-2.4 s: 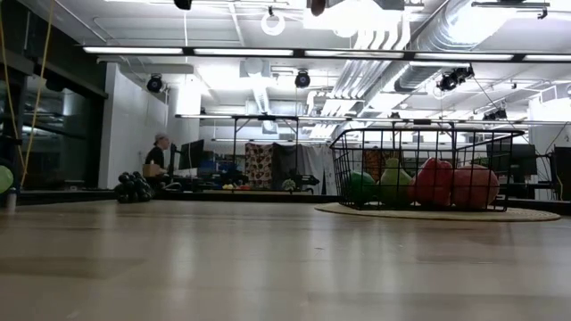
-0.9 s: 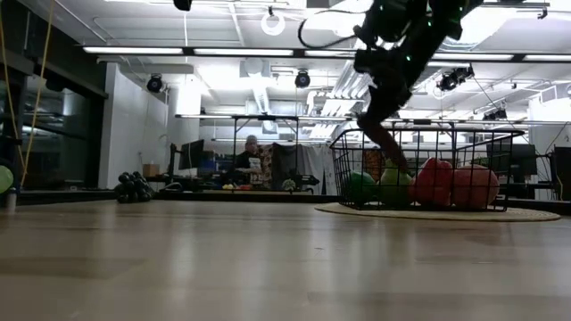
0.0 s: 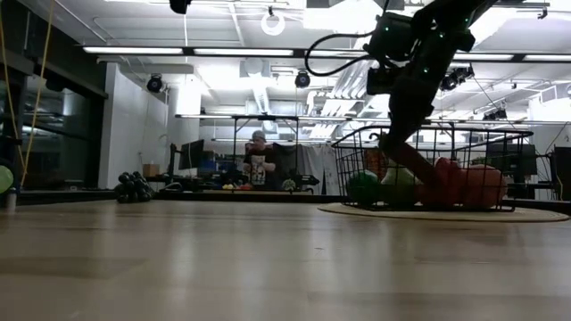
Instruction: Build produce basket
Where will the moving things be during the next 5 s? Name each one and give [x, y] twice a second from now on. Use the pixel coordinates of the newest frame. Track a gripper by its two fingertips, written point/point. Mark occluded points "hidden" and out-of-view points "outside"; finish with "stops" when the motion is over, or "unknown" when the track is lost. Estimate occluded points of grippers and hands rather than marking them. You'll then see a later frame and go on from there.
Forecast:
brown sweet potato: [410, 161] [409, 169] [401, 199] stops
robot's left gripper: outside outside outside outside outside [210, 9]/outside [141, 70]/[166, 31] outside outside outside outside
robot's right gripper: [386, 152]/[387, 154] [386, 151]/[387, 155] [383, 114]/[385, 123] outside/[357, 17] outside/[358, 5] outside/[358, 7] outside/[358, 8] outside/[359, 17] outside/[360, 21] stops

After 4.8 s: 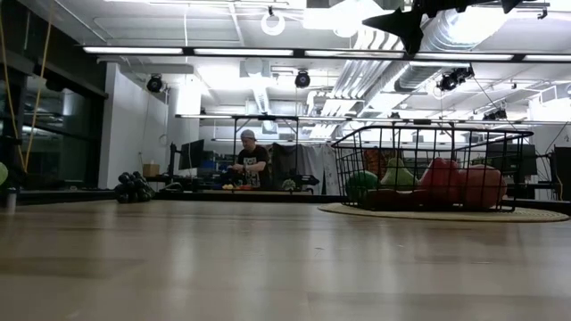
orange carrot: hidden hidden hidden hidden [120, 132] [112, 177] [118, 176] [123, 185] [116, 185] [120, 185] [150, 175]
corn in green husk: [0, 174] [5, 173] [11, 173] [79, 157] [147, 141] [147, 187] [145, 192] [133, 195] stops
robot's left gripper: outside outside outside [67, 98]/[88, 92] [144, 118]/[158, 115] [133, 184]/[144, 192] [146, 167]/[158, 172] [147, 156]/[162, 160] [107, 173]/[136, 174] [107, 196]/[138, 193] [136, 188]/[158, 184]
robot's right gripper: outside/[360, 22] outside/[360, 24] outside/[360, 24] outside/[360, 26] outside/[361, 30] outside/[361, 30] outside/[361, 31] stops

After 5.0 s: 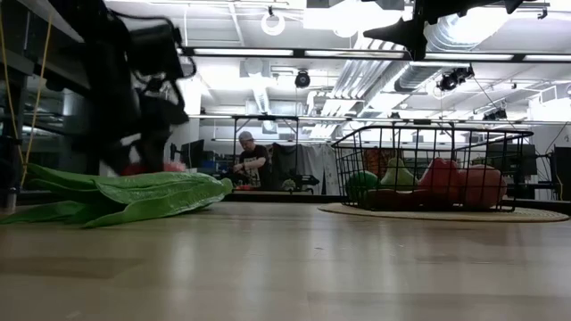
orange carrot: [150, 175] [192, 51] [227, 1] [258, 1] [277, 0] [277, 0] [281, 0] [292, 0] [310, 0] [327, 0] [346, 0]
robot's left gripper: [136, 188]/[158, 184] [211, 23]/outside [244, 10]/outside [282, 11]/outside [284, 3]/outside [284, 3]/outside [284, 3]/outside [305, 5]/outside [331, 6]/outside [331, 6]/outside [288, 16]/outside
robot's right gripper: [360, 2]/[362, 35] [359, 2]/[362, 34] outside/[345, 5] outside outside outside outside outside outside outside outside

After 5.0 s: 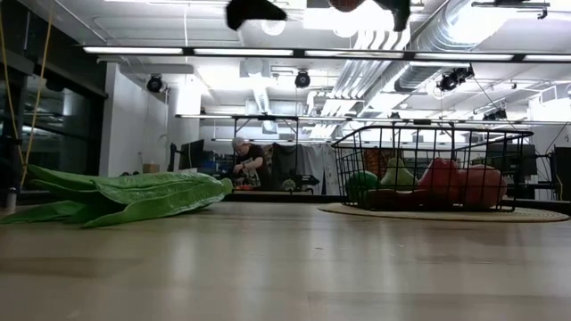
orange carrot: [346, 0] [389, 71] [399, 138] [405, 157] [410, 164] [405, 171] stops
robot's left gripper: [288, 16]/outside outside outside outside outside outside outside stops
robot's right gripper: outside [379, 55]/[384, 69] [387, 133]/[392, 138] [388, 152]/[395, 154] [396, 162]/[404, 164] [393, 127]/[403, 134] outside/[359, 21] outside/[372, 30] outside outside outside

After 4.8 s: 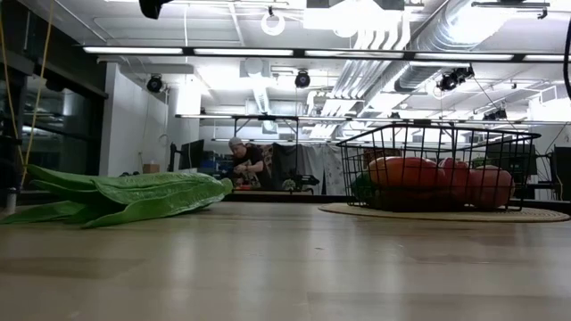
reddish-brown onion: hidden hidden hidden [355, 0] [347, 6] [348, 7] [357, 17] [399, 62] [442, 108] [453, 147] [451, 149]
robot's right gripper: outside outside outside outside outside/[354, 10] outside/[355, 13] outside/[355, 13] [357, 0]/[361, 23] [426, 80]/[442, 81] [440, 142]/[460, 141] [435, 142]/[456, 141]

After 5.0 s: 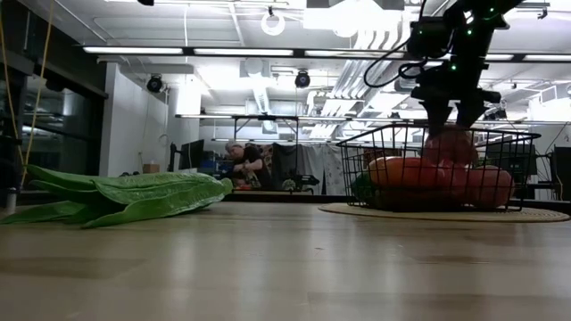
corn in green husk: [131, 195] [131, 195] [131, 195] [131, 195] [131, 195] [131, 195] [147, 187] [138, 190] [126, 187] [147, 111] [186, 64]
robot's left gripper: outside outside outside outside outside [202, 81]/[222, 62] [183, 184]/[210, 186] [194, 203]/[223, 201] [198, 201]/[215, 200] [226, 107]/[231, 102] [266, 5]/outside
robot's right gripper: [435, 142]/[456, 141] [407, 92]/[431, 99] [363, 22]/[375, 50] outside/[359, 17] outside outside outside outside outside outside/[341, 15] outside/[296, 15]

